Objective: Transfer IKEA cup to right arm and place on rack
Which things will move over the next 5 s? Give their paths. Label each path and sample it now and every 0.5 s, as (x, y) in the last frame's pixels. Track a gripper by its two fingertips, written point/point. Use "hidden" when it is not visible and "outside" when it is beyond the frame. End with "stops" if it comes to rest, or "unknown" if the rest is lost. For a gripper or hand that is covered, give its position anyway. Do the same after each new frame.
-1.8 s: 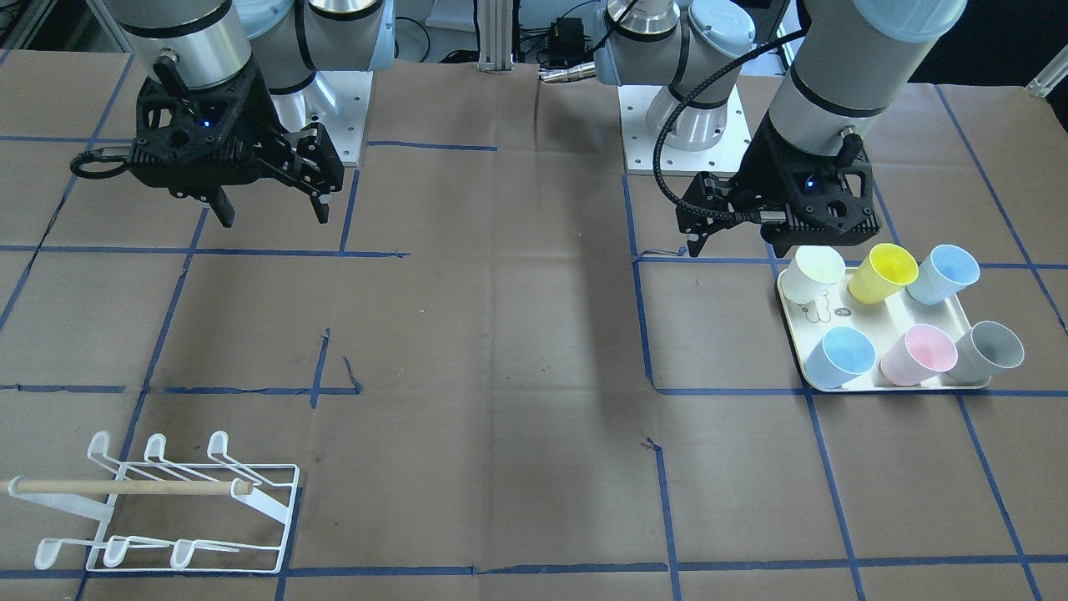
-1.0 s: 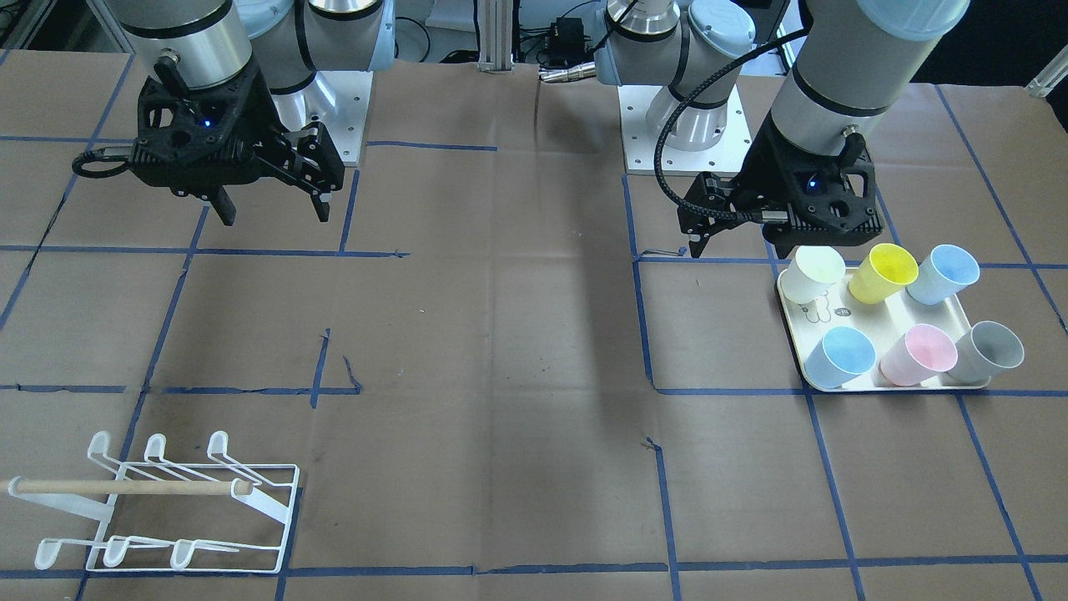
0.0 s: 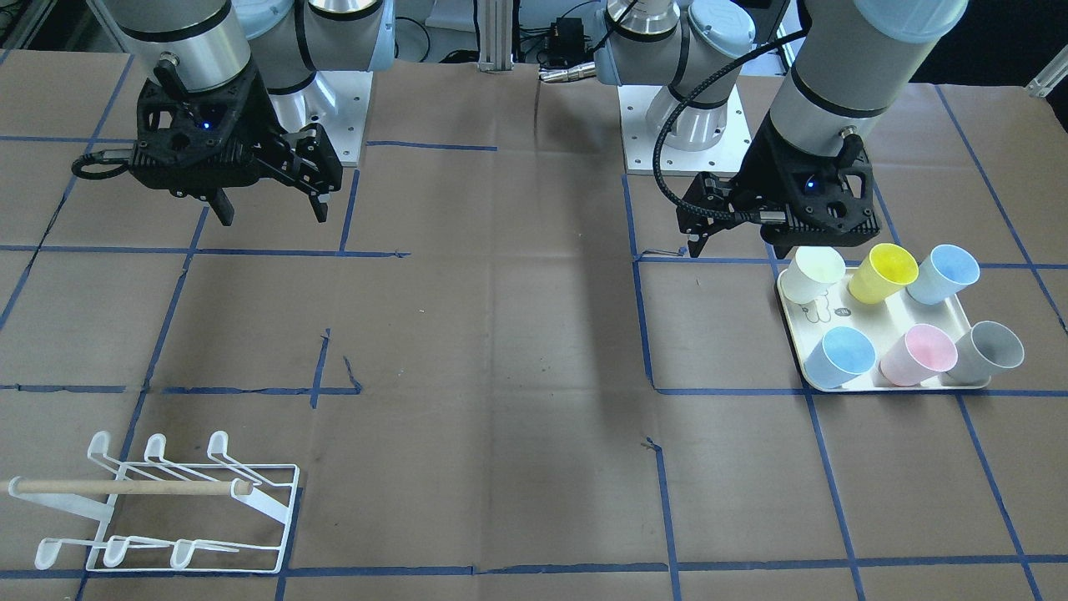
light blue cup: (839, 356) (839, 356) (839, 356) (839, 356) (839, 356) (839, 356) (839, 356) (839, 356) (852, 356) (864, 359) (809, 369)
robot's left gripper: (774, 253)/(696, 252) (801, 259)/(724, 257) (911, 269)/(838, 266) (932, 302)/(865, 299) (888, 339)/(828, 338) (854, 348)/(796, 348) (849, 346)/(793, 345) (845, 347)/(800, 347) (835, 346)/(829, 346) (860, 341)/(859, 341) (899, 352)/(898, 352)
robot's right gripper: (320, 215)/(235, 218) (315, 216)/(229, 218) (314, 217)/(229, 219) (317, 219)/(232, 221) (326, 252)/(240, 257) (372, 291)/(292, 304) (408, 290)/(345, 304) (427, 269)/(388, 290) (422, 254)/(402, 276) stops

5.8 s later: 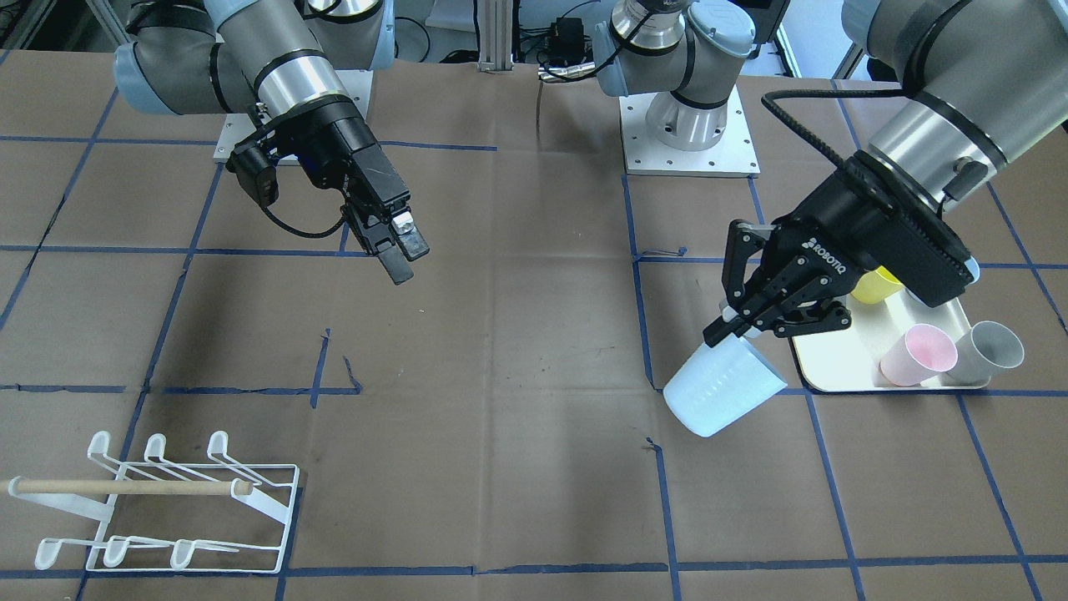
light blue cup: (724, 386) (638, 362) (552, 339) (495, 322) (494, 317) (492, 312) (492, 312) (493, 311) (495, 307) (472, 322) (415, 361)
robot's left gripper: (708, 345)/(707, 343) (582, 333)/(580, 331) (517, 310)/(516, 309) (487, 280)/(486, 279) (485, 274)/(484, 272) (485, 275)/(484, 273) (485, 275)/(484, 273) (486, 275)/(485, 274) (492, 280)/(481, 265) (548, 303)/(498, 240) (645, 328)/(592, 274)
robot's right gripper: (418, 258)/(405, 279) (416, 259)/(404, 279) (409, 261)/(411, 273) (414, 277)/(420, 281) (439, 297)/(440, 297) (465, 318)/(461, 315) (485, 333)/(478, 328) (496, 336)/(489, 332) (498, 333)/(491, 329) (499, 333)/(492, 329) (461, 363)/(452, 363)

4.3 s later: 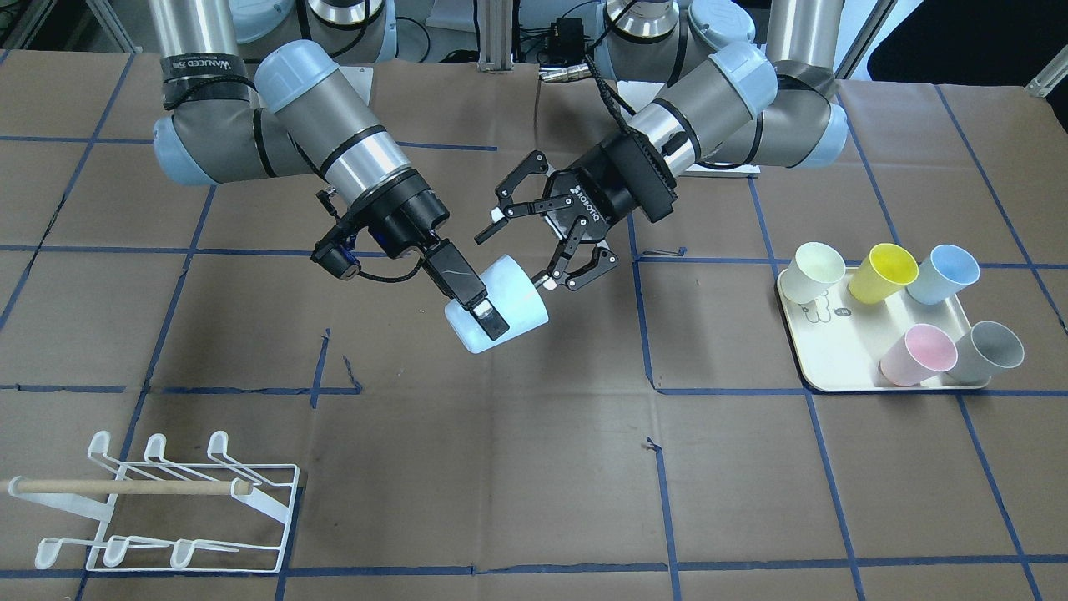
light blue cup: (496, 305) (439, 344) (383, 383) (240, 454) (152, 520) (131, 549) (146, 552) (161, 555) (180, 558) (197, 561) (195, 562)
robot's left gripper: (512, 292)/(479, 249) (606, 313)/(553, 252) (694, 365)/(637, 334) (740, 354)/(673, 355) (778, 247)/(702, 253) (785, 216)/(705, 214) (818, 218)/(745, 211) (890, 209)/(823, 205) (878, 212)/(815, 209) (848, 248)/(790, 243) (830, 266)/(776, 262)
robot's right gripper: (499, 332)/(492, 328) (488, 345)/(481, 342) (398, 402)/(385, 406) (256, 485)/(224, 487) (146, 541)/(85, 541) (150, 582)/(83, 582) (161, 587)/(98, 586) (179, 576)/(120, 574) (191, 568)/(110, 565) (174, 557)/(87, 555) (173, 493)/(76, 502)

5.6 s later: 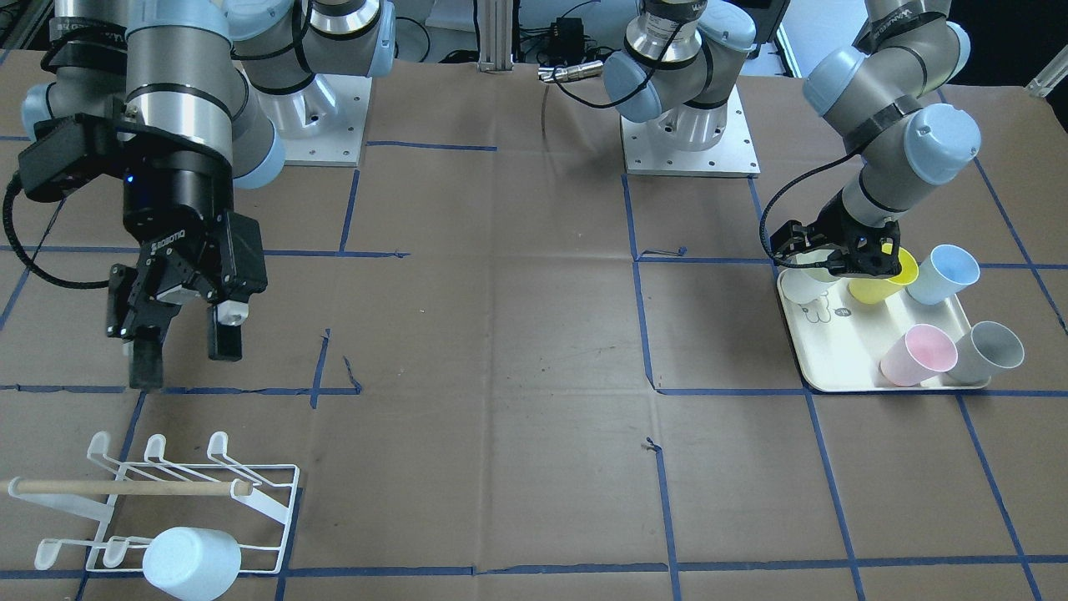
cream white cup: (813, 274) (825, 273) (838, 273) (851, 284) (864, 319) (847, 346) (745, 355) (643, 363) (559, 361) (518, 336) (512, 332)
robot's left gripper: (827, 263)/(776, 261) (817, 260)/(781, 258) (802, 261)/(800, 261) (846, 251)/(844, 251) (904, 261)/(901, 261) (831, 316)/(829, 315) (718, 330)/(716, 328) (615, 322)/(613, 319) (550, 316)/(549, 314) (507, 295)/(505, 293) (507, 294)/(505, 292)
robot's right gripper: (222, 361)/(150, 388) (314, 284)/(286, 325) (346, 263)/(345, 300) (351, 262)/(361, 295) (345, 267)/(360, 297) (371, 252)/(383, 283) (380, 256)/(394, 281) (384, 288)/(399, 297) (405, 307)/(418, 310) (459, 325)/(463, 326) (473, 332)/(474, 329)

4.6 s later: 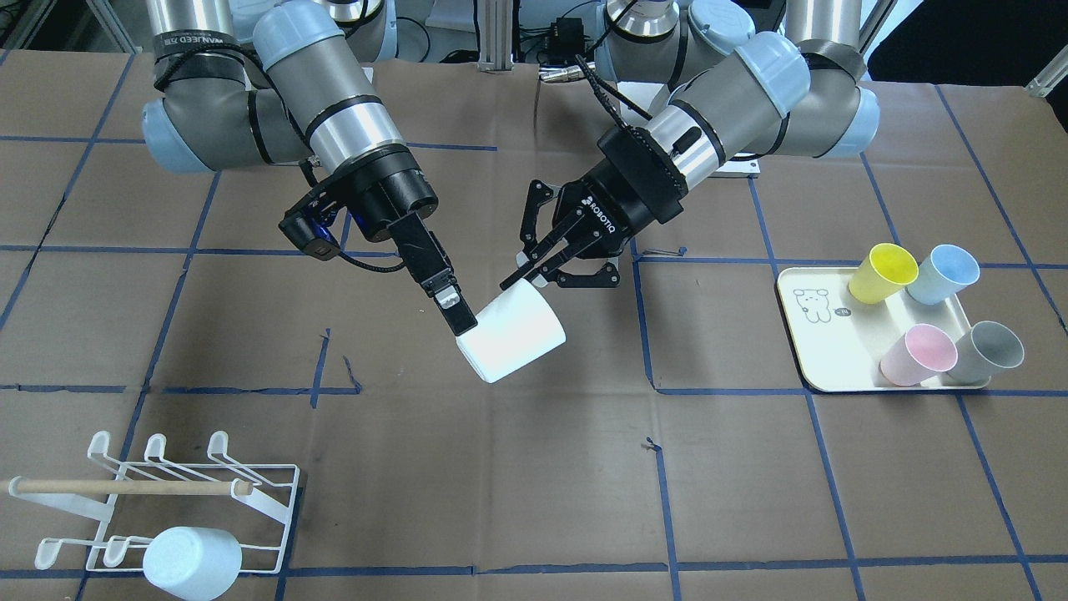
cream white cup: (511, 332) (512, 332) (513, 332) (514, 332) (515, 331) (514, 330) (503, 336) (404, 380) (249, 435) (98, 475) (21, 515)
robot's left gripper: (505, 293)/(503, 291) (507, 294)/(505, 292) (506, 293)/(505, 291) (506, 293)/(505, 291) (506, 292)/(505, 290) (517, 303)/(496, 278) (571, 321)/(511, 254) (679, 327)/(614, 271) (765, 353)/(693, 332) (782, 276)/(705, 279) (776, 244)/(699, 249)
robot's right gripper: (463, 328)/(467, 328) (474, 332)/(475, 329) (489, 332)/(488, 330) (511, 348)/(505, 343) (516, 353)/(511, 348) (516, 352)/(512, 349) (510, 357)/(506, 353) (409, 405)/(414, 400) (246, 459)/(245, 459) (72, 496)/(40, 493) outside

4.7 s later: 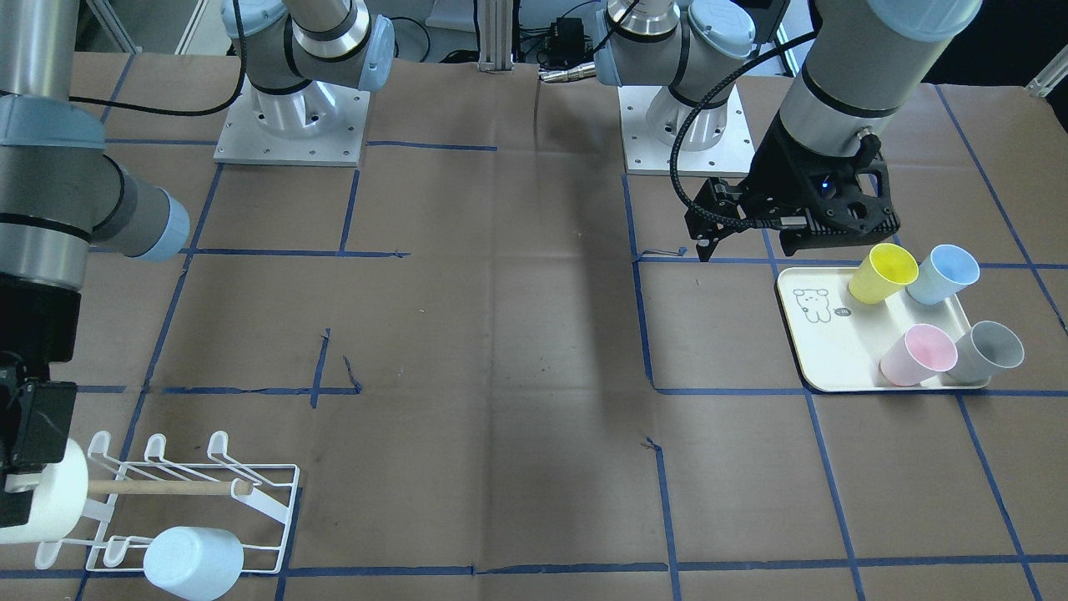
cream white cup: (28, 494) (15, 533) (6, 562) (9, 560) (22, 554) (39, 554) (59, 560) (71, 561) stops
robot's right gripper: (10, 521)/outside outside outside outside (17, 580)/outside (38, 571)/outside (26, 565)/outside outside (82, 451)/outside (232, 360)/(146, 363) (278, 299)/(195, 299)

